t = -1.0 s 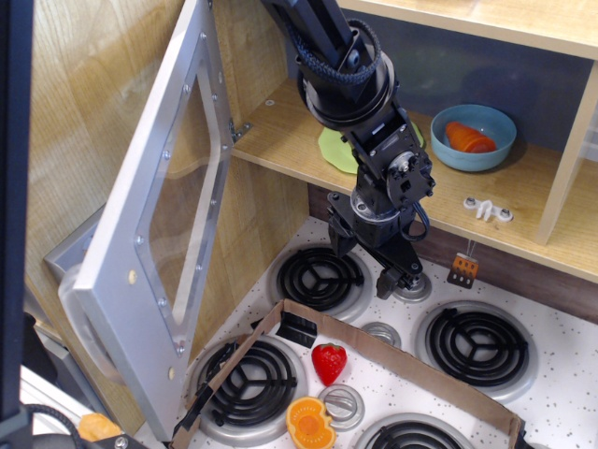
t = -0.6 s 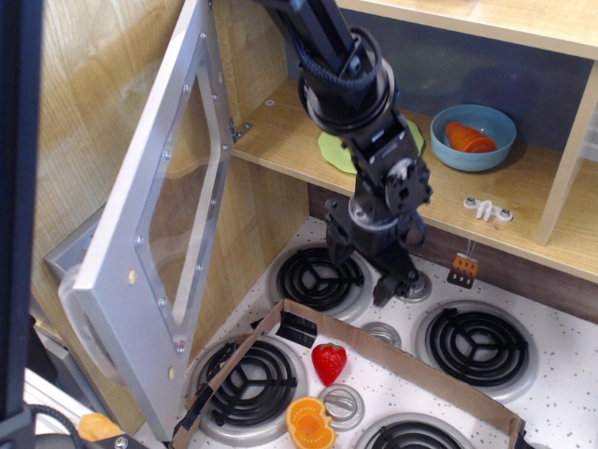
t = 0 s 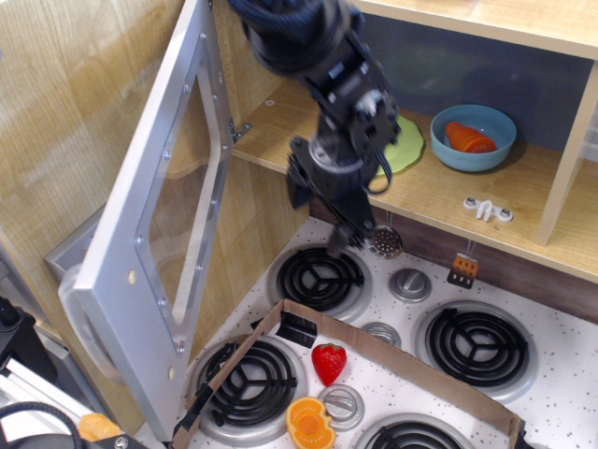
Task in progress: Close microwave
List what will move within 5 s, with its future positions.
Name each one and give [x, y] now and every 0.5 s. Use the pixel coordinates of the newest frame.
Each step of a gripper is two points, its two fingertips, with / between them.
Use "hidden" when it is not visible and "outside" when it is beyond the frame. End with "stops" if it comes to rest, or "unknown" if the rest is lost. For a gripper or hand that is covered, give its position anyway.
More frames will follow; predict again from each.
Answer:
grey microwave door: [168, 210] [168, 210] [149, 210] [153, 210] [152, 210] [164, 210] [220, 213] [274, 197] [344, 172] [380, 142] [392, 123]
black robot gripper: [296, 206]/[335, 254] [224, 136]/[257, 193] [166, 64]/[190, 137] [98, 32]/[119, 109] [39, 33]/[60, 114] [52, 101]/[78, 171] [118, 140]/[144, 190] [190, 144]/[212, 186] [268, 146]/[285, 186] [309, 151]/[324, 190] [332, 152]/[347, 190]

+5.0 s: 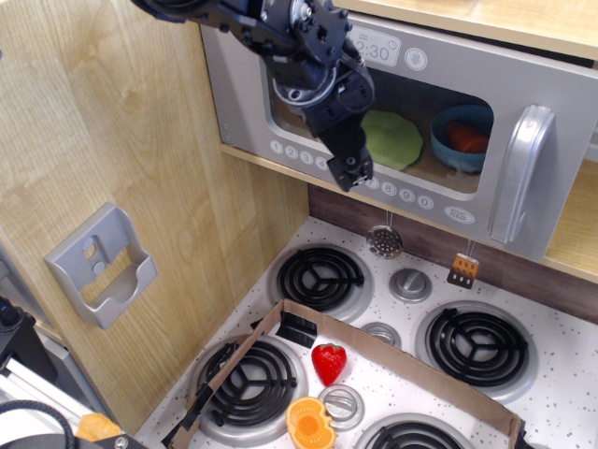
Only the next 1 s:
black robot gripper: [332, 152]/[347, 190] [346, 143]/[361, 180] [354, 146]/[369, 182]

